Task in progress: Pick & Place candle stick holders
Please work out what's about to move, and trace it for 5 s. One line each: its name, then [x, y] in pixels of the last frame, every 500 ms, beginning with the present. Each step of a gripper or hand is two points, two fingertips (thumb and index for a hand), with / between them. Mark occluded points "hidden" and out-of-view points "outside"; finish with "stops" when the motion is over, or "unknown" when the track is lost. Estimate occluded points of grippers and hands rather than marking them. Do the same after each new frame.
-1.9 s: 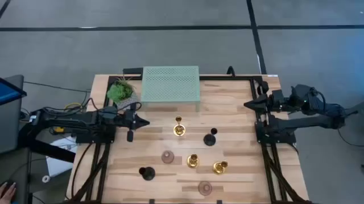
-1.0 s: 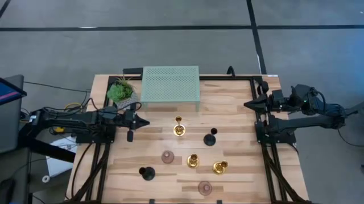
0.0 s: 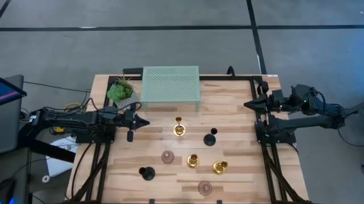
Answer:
robot's left gripper: [150, 123]/[150, 124] [150, 123]/[150, 124] [150, 123]/[150, 124] [150, 123]/[150, 124] [150, 123]/[150, 123] [150, 122]/[150, 123] [150, 121]/[150, 122] [156, 124]/[156, 125] [160, 130]/[160, 131] [165, 127]/[165, 127] [169, 125]/[170, 126]

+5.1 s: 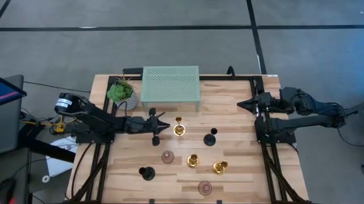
gold candlestick holder: [179, 127] [179, 127] [179, 127] [179, 127] [179, 127] [179, 127] [178, 126] [176, 123] [175, 121] [168, 111] [166, 102]
robot's left gripper: [170, 126]/[171, 127] [176, 125]/[176, 129] [179, 123]/[179, 128] [179, 123]/[180, 129] [180, 122]/[180, 128] [180, 122]/[180, 128] [180, 124]/[180, 126] [180, 124]/[180, 125] [177, 121]/[177, 122] [168, 110]/[169, 110] [168, 104]/[169, 104]

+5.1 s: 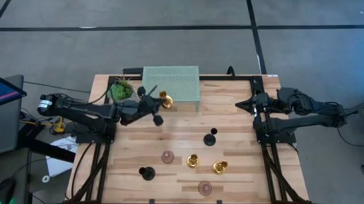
gold candlestick holder: [166, 100] [157, 75] [154, 68] stops
hand on the right: outside outside outside outside outside outside outside outside outside [318, 93]/[320, 99] [311, 65]/[311, 70]
robot's left gripper: [166, 97]/[166, 98] [154, 69]/[155, 70] [155, 68]/[155, 68] [152, 67]/[153, 67] [151, 67]/[153, 69] [149, 66]/[152, 68] [153, 82]/[156, 85] [154, 107]/[155, 111] [148, 132]/[147, 136] [140, 152]/[138, 155] [141, 159]/[139, 163]
robot's right gripper: [235, 105]/[235, 105] [235, 105]/[235, 105] [235, 105]/[235, 105] [235, 105]/[235, 105] [235, 105]/[235, 105] [235, 104]/[235, 104] [235, 103]/[235, 103] [235, 103]/[235, 103] [235, 103]/[235, 103] [232, 104]/[232, 104] [226, 104]/[226, 104]

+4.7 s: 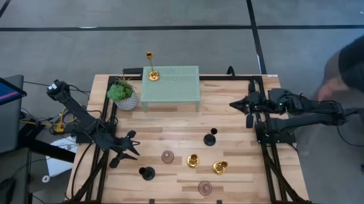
hand on the right: [318, 93]/[320, 99] [306, 46]/[306, 51] [287, 24]/[288, 28] [271, 6]/[273, 10] outside outside outside outside outside outside outside
robot's left gripper: [140, 155]/[138, 159] [143, 161]/[141, 164] [147, 165]/[145, 168] [146, 170]/[145, 173] [148, 168]/[146, 172] [148, 170]/[146, 174] [147, 171]/[144, 175] [142, 176]/[140, 179] [145, 169]/[144, 171] [147, 167]/[143, 173] [149, 169]/[145, 175]

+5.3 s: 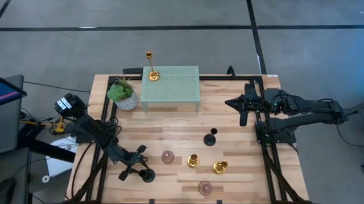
black candlestick holder: [147, 175] [147, 175] [147, 176] [147, 175] [149, 169] [152, 156] [155, 143] [160, 131] [166, 121] [170, 121] [170, 121]
robot's left gripper: [149, 169]/[145, 175] [151, 173]/[148, 179] [151, 176]/[148, 181] [151, 177]/[150, 178] [152, 175]/[152, 175] [151, 165]/[151, 165] [159, 141]/[159, 142] [164, 123]/[165, 124] [172, 122]/[172, 122] [174, 121]/[174, 122] [174, 121]/[174, 121]
robot's right gripper: [225, 102]/[225, 102] [225, 102]/[225, 102] [225, 102]/[225, 102] [225, 102]/[225, 102] [225, 102]/[225, 102] [224, 103]/[224, 103] [212, 107]/[212, 107] [192, 110]/[192, 110] [180, 114]/[180, 114] [175, 118]/[175, 113] [167, 121]/[167, 113]

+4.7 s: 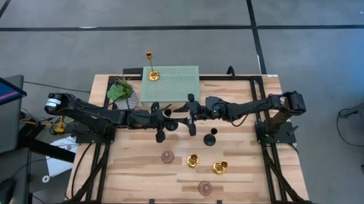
black candlestick holder: [170, 121] [170, 121] [170, 120] [170, 112] [170, 105] [170, 94] [169, 78] [169, 71] stops
robot's left gripper: [174, 121]/[174, 121] [174, 121]/[174, 121] [174, 119]/[174, 120] [167, 118]/[168, 119] [165, 125]/[165, 126] [159, 140]/[159, 140] [154, 145]/[154, 146] [153, 150]/[153, 150] stops
robot's right gripper: [173, 120]/[173, 113] [166, 119]/[166, 113] [166, 116]/[166, 115] [167, 111]/[167, 111] [171, 103]/[171, 103] [172, 81]/[172, 81] [167, 73]/[167, 73] [167, 66]/[167, 66] [169, 62]/[169, 62] stops

